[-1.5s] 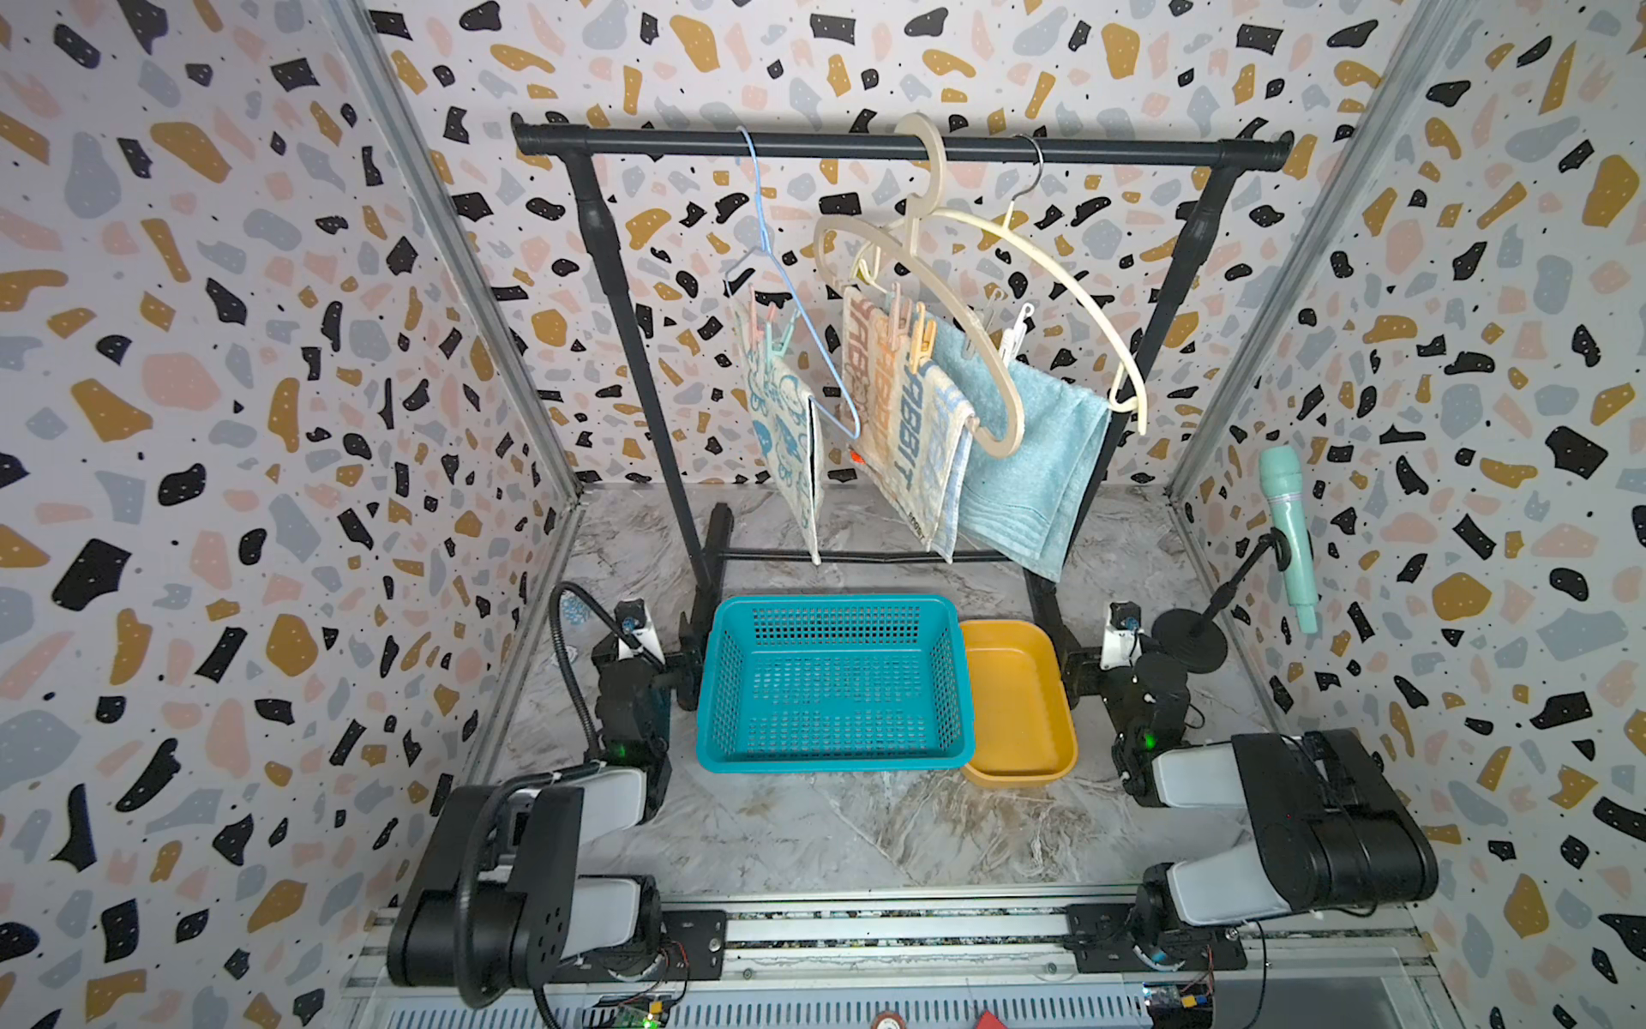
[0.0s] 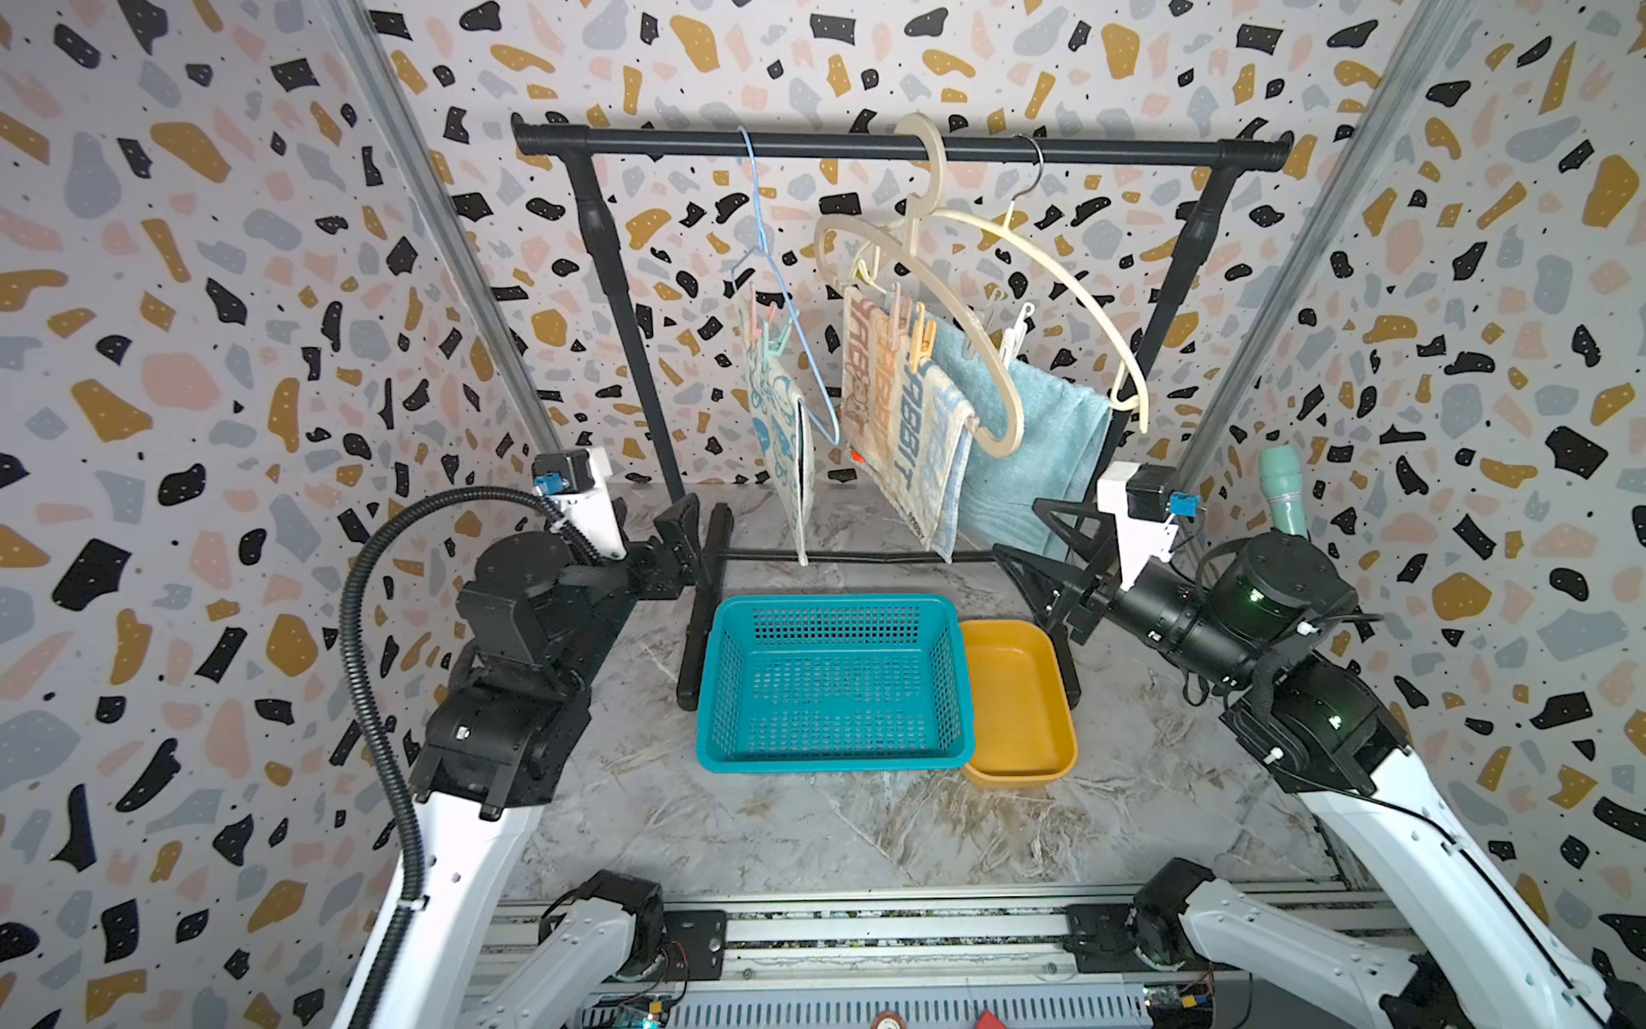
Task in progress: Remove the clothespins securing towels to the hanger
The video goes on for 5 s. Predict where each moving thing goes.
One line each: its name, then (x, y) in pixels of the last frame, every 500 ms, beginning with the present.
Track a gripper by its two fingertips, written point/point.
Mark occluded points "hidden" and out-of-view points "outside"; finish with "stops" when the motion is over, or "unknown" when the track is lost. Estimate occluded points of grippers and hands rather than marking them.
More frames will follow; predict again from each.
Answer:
robot's left gripper: (627, 502)/(694, 500) (589, 472)/(663, 465) (591, 482)/(666, 477) (587, 486)/(663, 482) (597, 487)/(671, 483) (603, 479)/(675, 474) (609, 476)/(680, 473) (630, 475)/(699, 474) (642, 475)/(709, 475) stops
robot's right gripper: (994, 548)/(1031, 507) (829, 554)/(870, 490) (754, 455)/(811, 406) (721, 412)/(779, 381) (758, 406)/(792, 389) (829, 360)/(845, 353) (836, 368)/(866, 354) (853, 349)/(892, 325) (870, 354)/(909, 330) (860, 373)/(868, 367) (860, 374)/(861, 373)

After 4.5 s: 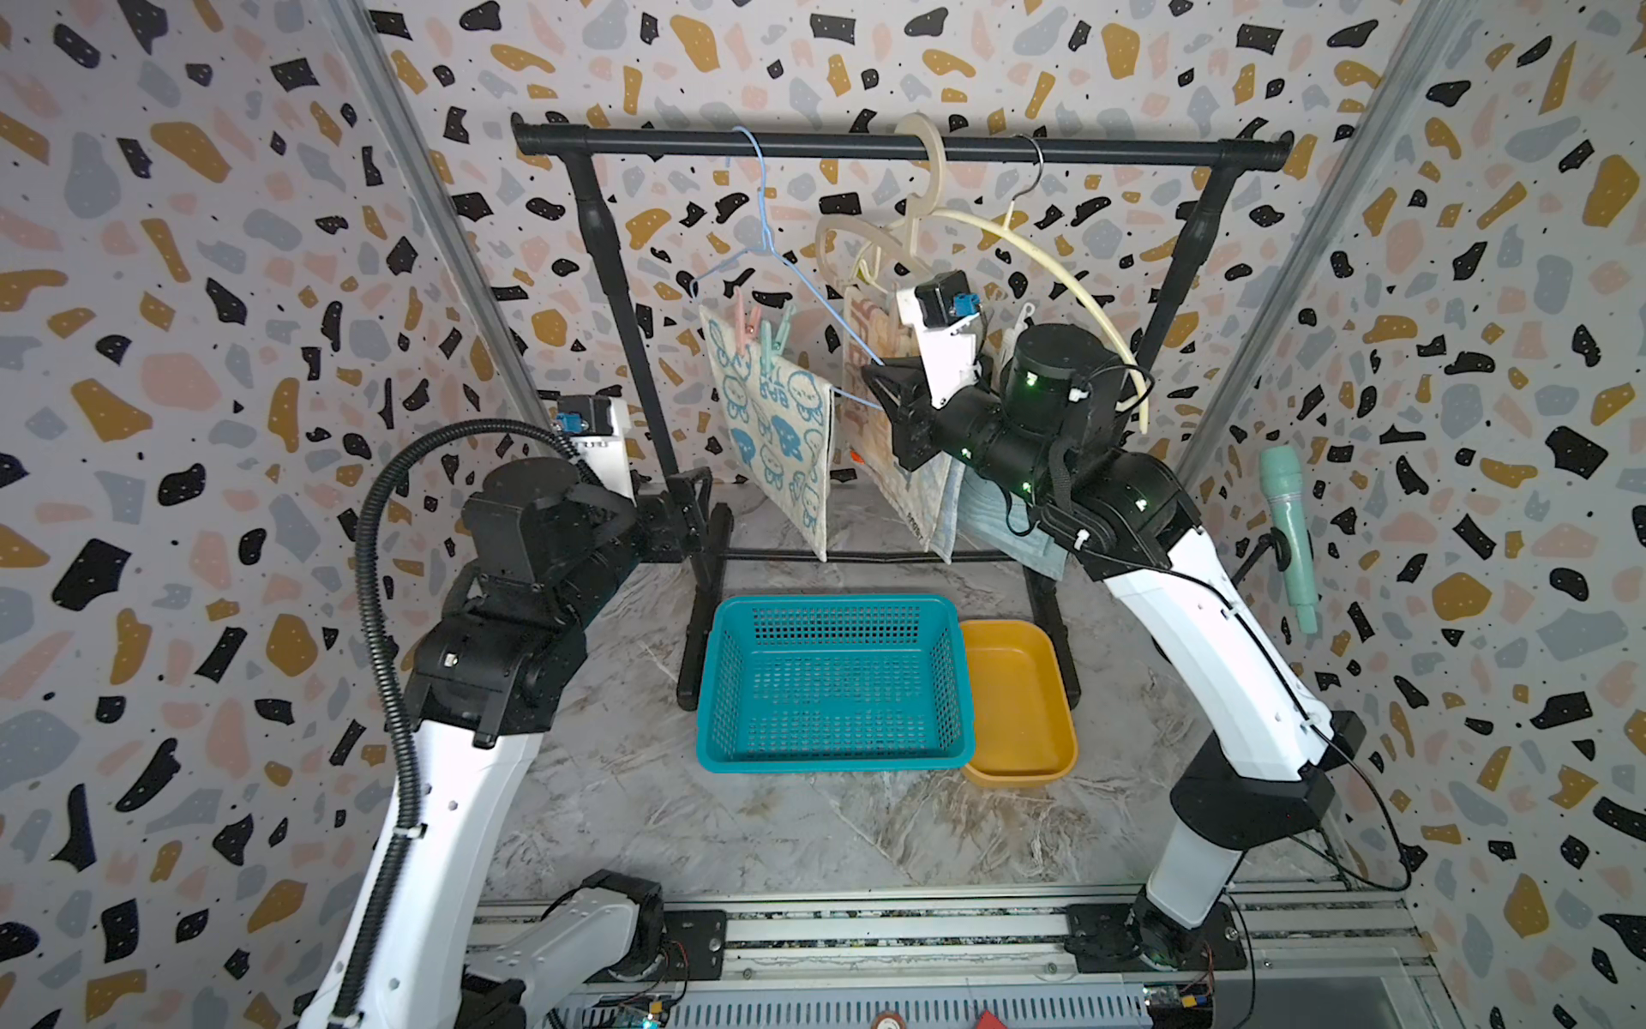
light blue wire hanger: (792, 288) (794, 276) (796, 265) (791, 246) (818, 292) (830, 373) (816, 447) (808, 476) stops
cream towel with blue cartoon print: (774, 432) (778, 429) (783, 426) (777, 412) (804, 453) (819, 524) (809, 587) (805, 605) stops
mint green clothespin: (772, 340) (775, 333) (778, 327) (775, 312) (796, 358) (804, 436) (788, 507) (779, 531) stops
pink clothespin: (746, 324) (747, 319) (748, 313) (741, 299) (759, 346) (765, 430) (749, 507) (741, 534) stops
robot's left gripper: (643, 475)/(709, 475) (647, 468)/(712, 468) (652, 435)/(717, 437) (658, 425)/(723, 427) (657, 413)/(723, 418) (688, 433)/(748, 444) (744, 474)/(794, 490) (761, 446)/(804, 457) (759, 423)/(797, 429) (774, 423)/(801, 425) (788, 423)/(794, 423)
robot's right gripper: (860, 373)/(868, 367) (860, 374)/(861, 373) (871, 338)/(873, 337) (883, 300)/(886, 298) (930, 352)/(932, 350) (972, 450)/(973, 448) (945, 502)/(946, 501) (935, 493)/(936, 492) stops

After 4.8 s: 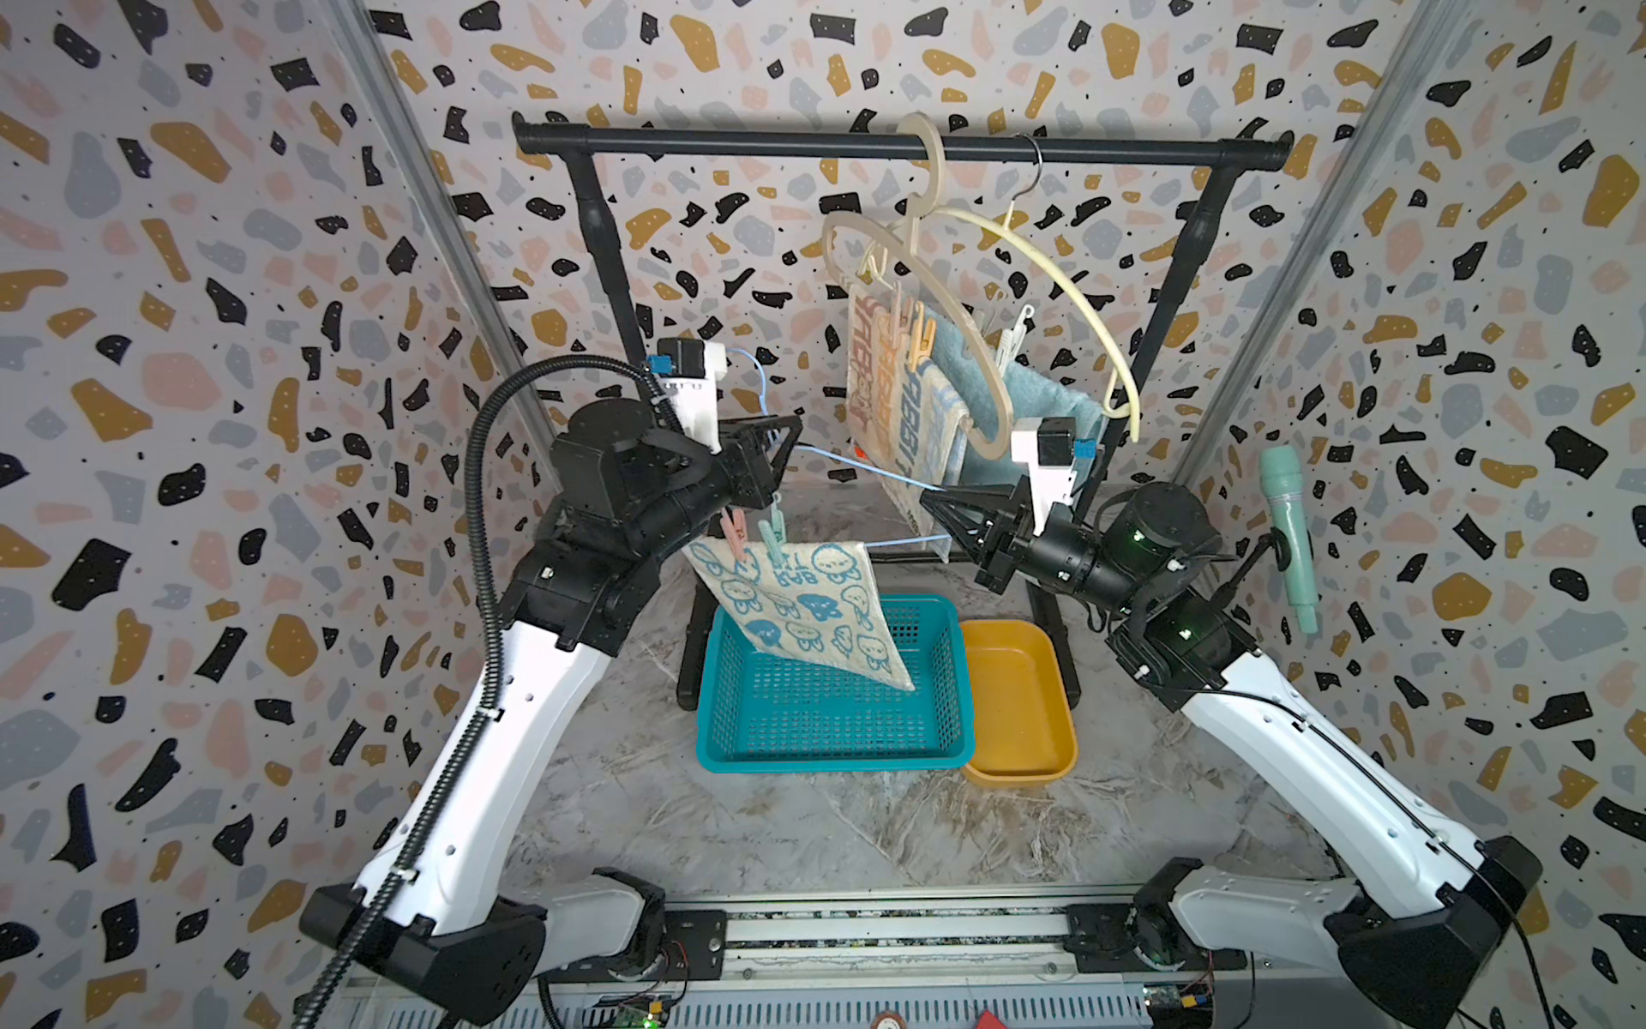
light blue wire hanger: (797, 476) (797, 478) (806, 491) (801, 510) (810, 513) (825, 517) (840, 521) (852, 525) stops
cream towel with blue cartoon print: (802, 605) (805, 611) (803, 616) (787, 623) (798, 637) (804, 647) (809, 656) (813, 664) stops
mint green clothespin: (772, 533) (778, 543) (787, 556) (794, 564) (792, 560) (803, 569) (814, 577) (823, 584) stops
pink clothespin: (733, 533) (739, 545) (745, 564) (751, 598) (753, 595) (761, 600) (770, 606) (777, 610) stops
robot's left gripper: (785, 424)/(803, 425) (791, 424)/(795, 425) (803, 434)/(806, 434) (798, 431)/(801, 431) (822, 445)/(825, 446) (848, 465)/(850, 466) (861, 472)/(863, 473) stops
robot's right gripper: (922, 495)/(923, 494) (923, 491)/(924, 490) (944, 511)/(962, 488) (960, 577)/(977, 548) (883, 617)/(897, 578) (837, 604)/(850, 554) (820, 612)/(829, 561) (817, 617)/(822, 568) (816, 618)/(820, 575) stops

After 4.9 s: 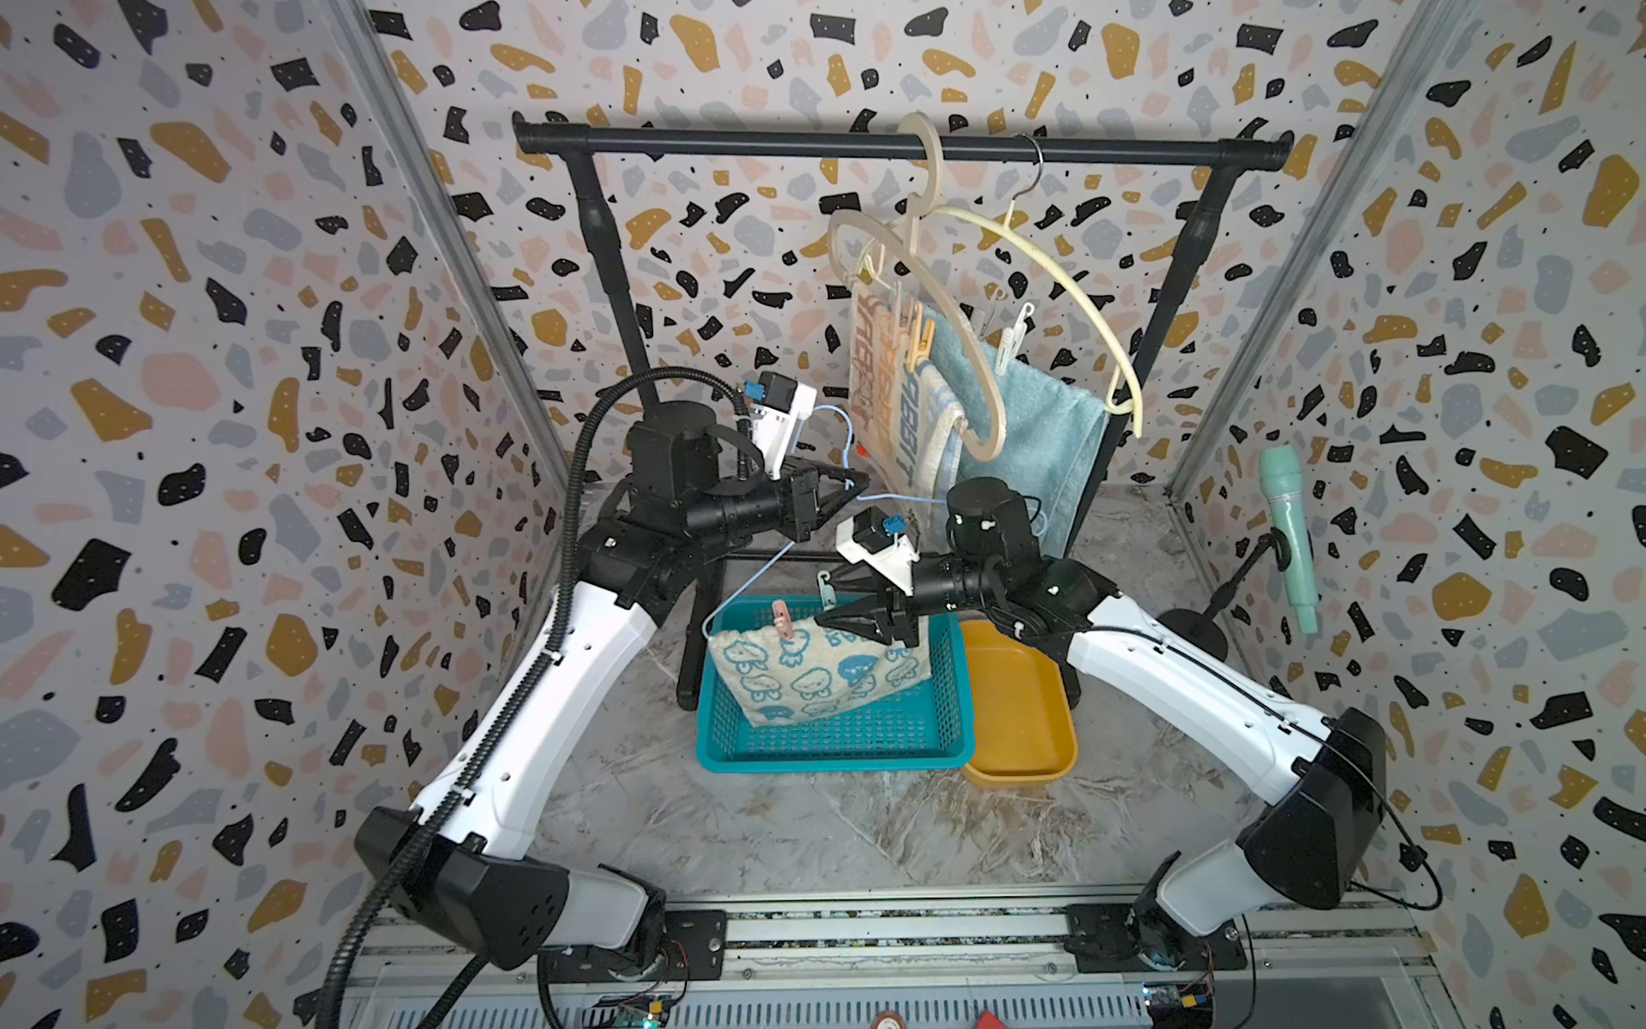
light blue wire hanger: (856, 530) (856, 530) (856, 530) (856, 530) (856, 530) (855, 535) (854, 539) (849, 539) (832, 535) (818, 533) (809, 535)
mint green clothespin: (826, 589) (826, 589) (826, 591) (826, 593) (826, 593) (824, 589) (821, 583) (825, 580) (844, 585) (880, 604) (924, 628)
robot's left gripper: (867, 482)/(869, 482) (867, 483)/(869, 483) (867, 483)/(869, 483) (868, 483)/(869, 484) (868, 484)/(869, 484) (865, 486)/(867, 486) (862, 490)/(863, 490) (860, 491)/(861, 492) (837, 480)/(840, 480) (819, 476)/(821, 476) (809, 470)/(811, 471)
robot's right gripper: (816, 621)/(818, 588) (814, 623)/(816, 595) (814, 621)/(815, 598) (814, 618)/(815, 600) (814, 616)/(815, 601) (812, 609)/(814, 595) (810, 601)/(811, 588) (811, 593)/(813, 580) (825, 602)/(828, 588) (867, 607)/(873, 595) (920, 617)/(928, 607)

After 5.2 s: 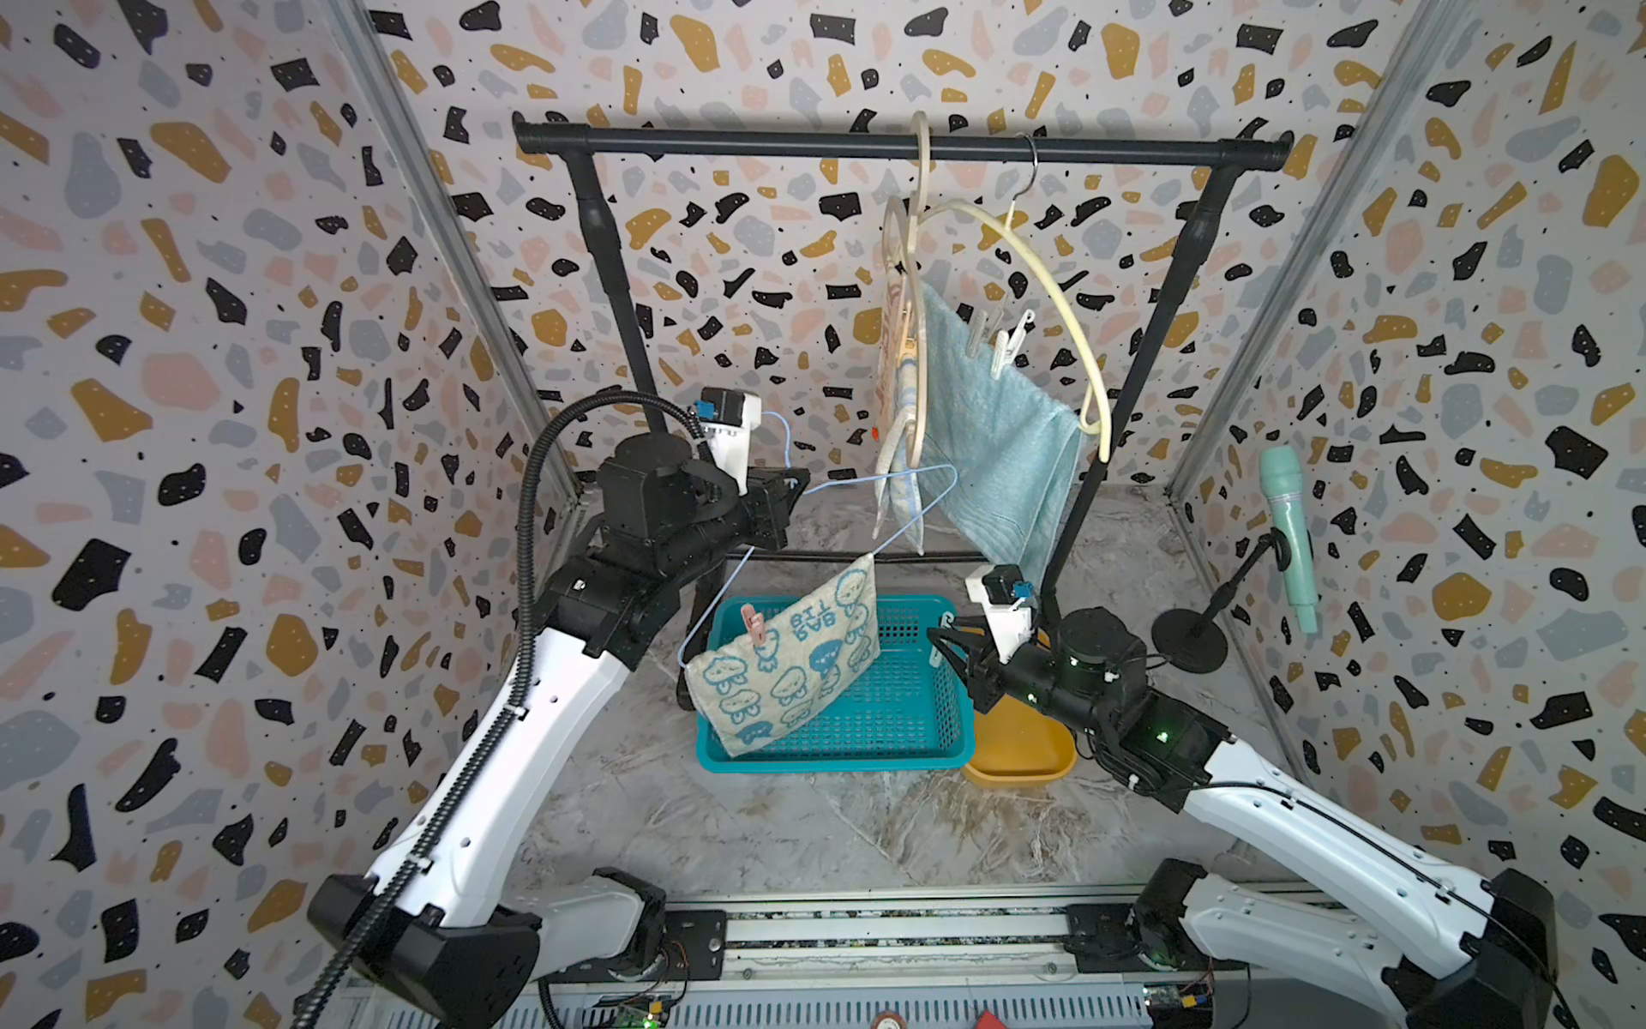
light blue wire hanger: (805, 535) (802, 541) (800, 551) (800, 549) (801, 549) (805, 552) (809, 555) (822, 563) (833, 571) stops
cream towel with blue cartoon print: (787, 664) (787, 668) (787, 674) (786, 673) (785, 672) (788, 674) (792, 676) (801, 680) (807, 689) (806, 702) (808, 705)
mint green clothespin: (941, 638) (984, 652) (1019, 674) hidden hidden hidden hidden hidden hidden hidden hidden
pink clothespin: (754, 623) (750, 628) (748, 635) (747, 635) (747, 636) (751, 637) (755, 638) (762, 645) (768, 654) stops
robot's left gripper: (806, 476)/(808, 476) (804, 491)/(806, 491) (803, 497)/(805, 497) (800, 495)/(802, 495) (800, 494)/(802, 495) (801, 495)/(803, 495) (811, 500)/(813, 501) (826, 508)/(828, 509) (839, 518)/(840, 519) stops
robot's right gripper: (930, 630)/(939, 622) (982, 641)/(992, 637) (1016, 658)/(1027, 657) (1018, 658)/(1029, 659) (1015, 657)/(1032, 659) (1002, 639)/(1030, 641) (954, 651)/(980, 634) (908, 666)/(922, 634) (845, 668)/(850, 628) (804, 669)/(803, 627) (773, 686)/(769, 644)

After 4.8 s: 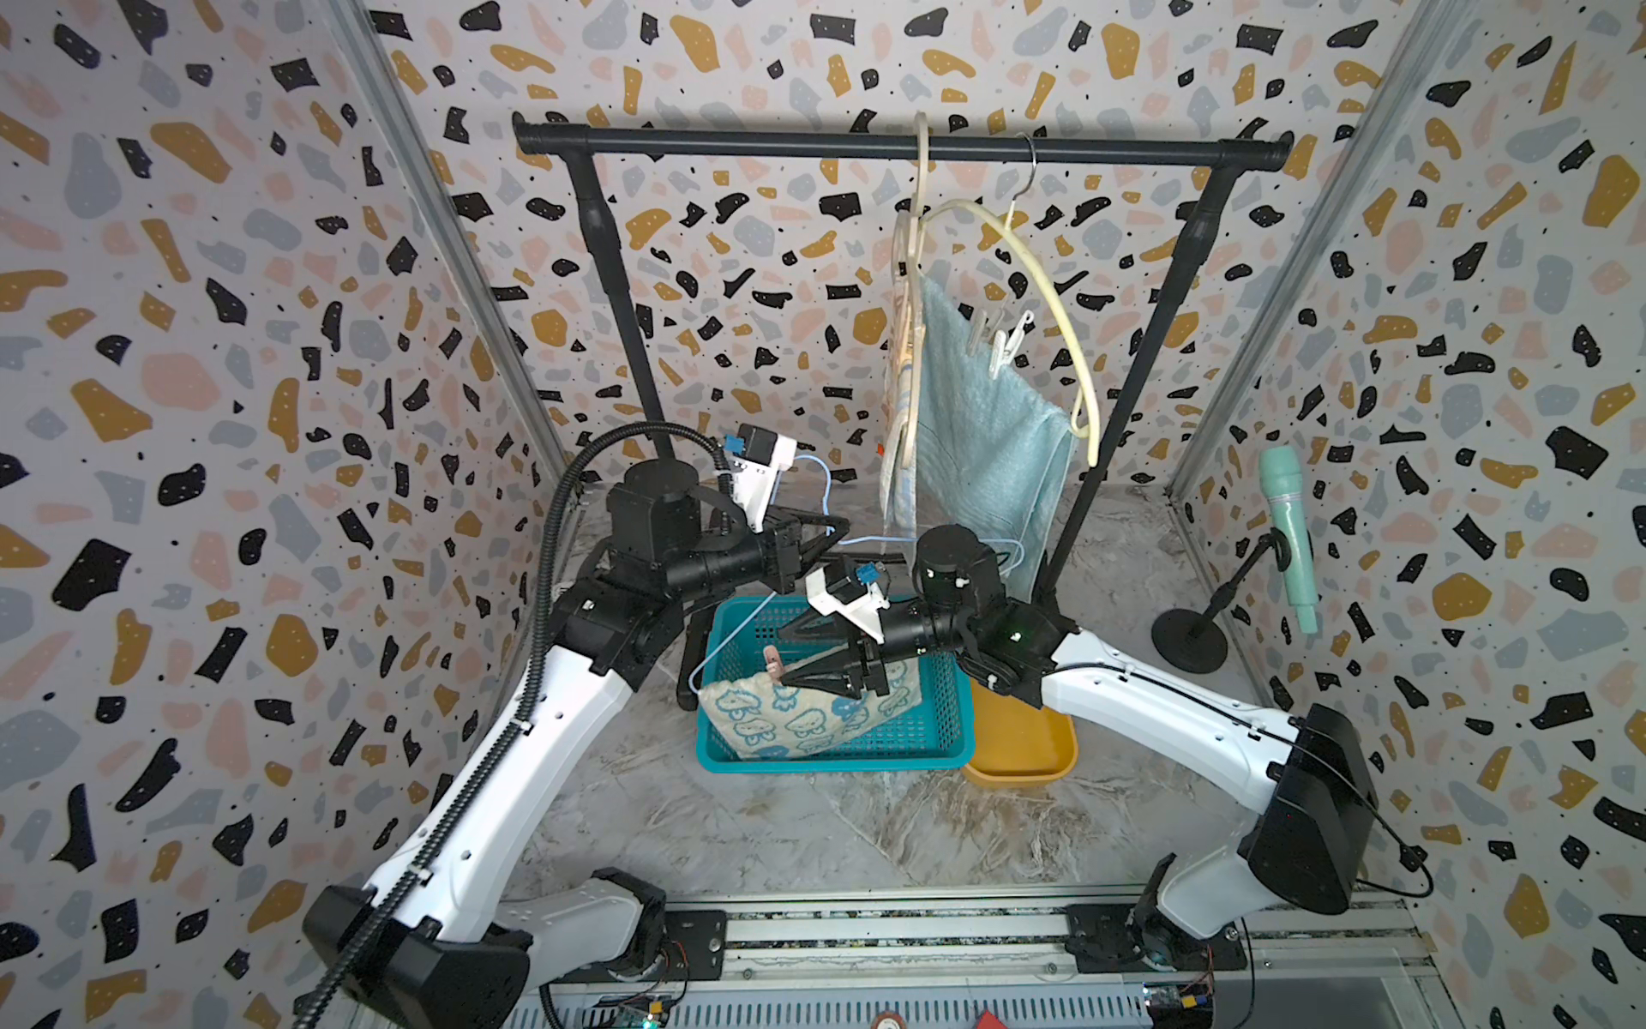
robot's right gripper: (782, 681)/(778, 639) (773, 686)/(768, 644) (772, 682)/(769, 640) (771, 683)/(770, 640) (767, 711)/(765, 667) (767, 704)/(766, 666) (767, 698)/(766, 670) (767, 691)/(766, 674) (765, 683)/(765, 666) (762, 670)/(763, 654) (766, 658)/(768, 643)

